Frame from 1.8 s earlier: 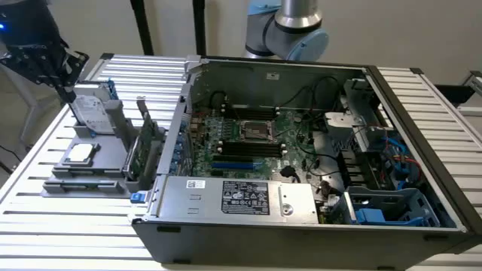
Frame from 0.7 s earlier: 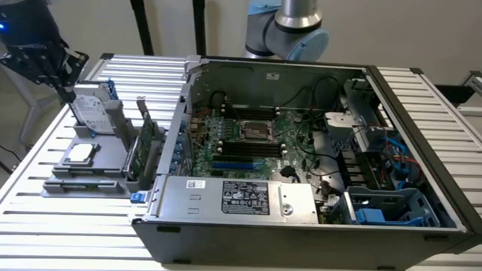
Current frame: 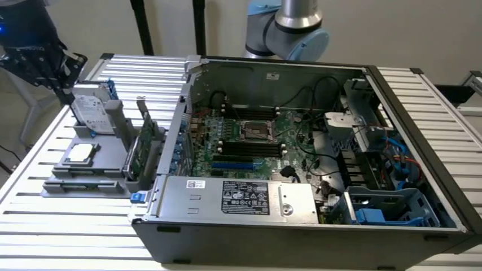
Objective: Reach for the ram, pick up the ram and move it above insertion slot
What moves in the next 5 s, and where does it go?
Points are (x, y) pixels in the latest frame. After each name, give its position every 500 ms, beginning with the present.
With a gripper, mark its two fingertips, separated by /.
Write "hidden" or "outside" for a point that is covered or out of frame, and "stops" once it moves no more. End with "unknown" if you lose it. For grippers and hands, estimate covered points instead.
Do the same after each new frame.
gripper: (71, 100)/(71, 100) (67, 107)/(66, 107) (61, 115)/(60, 115) (54, 124)/(54, 124) (52, 128)/(52, 128) stops

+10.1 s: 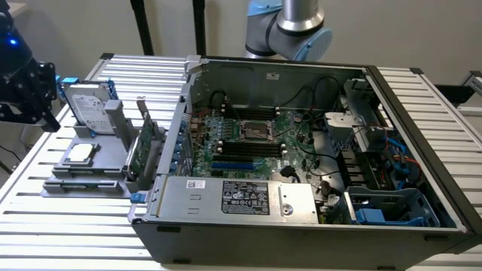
gripper: (55, 130)/(54, 130) (55, 130)/(55, 131) (55, 130)/(55, 131) (56, 127)/(53, 134) (59, 127)/(53, 140) (60, 133)/(54, 145) (61, 139)/(55, 152) (62, 145)/(56, 158) (65, 149)/(59, 162) (69, 153)/(63, 166) (73, 156)/(67, 169)

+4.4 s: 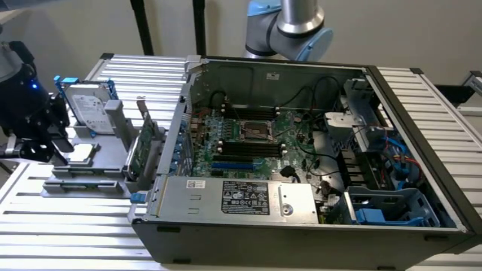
gripper: (68, 152)/(62, 165) (72, 156)/(66, 168) (75, 159)/(69, 171) (77, 162)/(71, 174) (79, 165)/(73, 177) (81, 168)/(75, 180) (82, 171)/(77, 183) (84, 173)/(79, 186) (86, 176)/(81, 188) (87, 178)/(82, 191) (88, 180)/(83, 192)

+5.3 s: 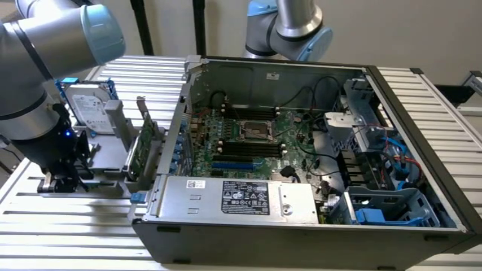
green RAM stick: (81, 187) (81, 187) (81, 187) (81, 187) (81, 187) (81, 187) (81, 186) (81, 183) (79, 179) (76, 174) (73, 168)
gripper: (88, 181)/(83, 193) (88, 181)/(83, 193) (87, 184)/(85, 190) (86, 186)/(85, 188) (86, 186)/(85, 188) (86, 186)/(85, 188) (86, 186)/(85, 188) (85, 184)/(84, 186) (83, 180)/(82, 182) (80, 175)/(80, 176) (78, 168)/(78, 169)

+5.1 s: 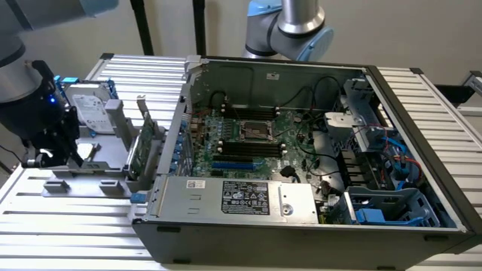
green RAM stick: (72, 166) (78, 158) (84, 149) (90, 140) (97, 132) (105, 123) (119, 116) (134, 113) (150, 113) (166, 113) (182, 113)
gripper: (78, 167)/(77, 168) (80, 159)/(79, 161) (87, 151)/(87, 153) (97, 142)/(96, 144) (107, 133)/(106, 135) (118, 123)/(117, 125) (130, 114)/(129, 115) (145, 111)/(145, 113) (161, 111)/(161, 113) (177, 112)/(177, 113) (193, 112)/(193, 113)

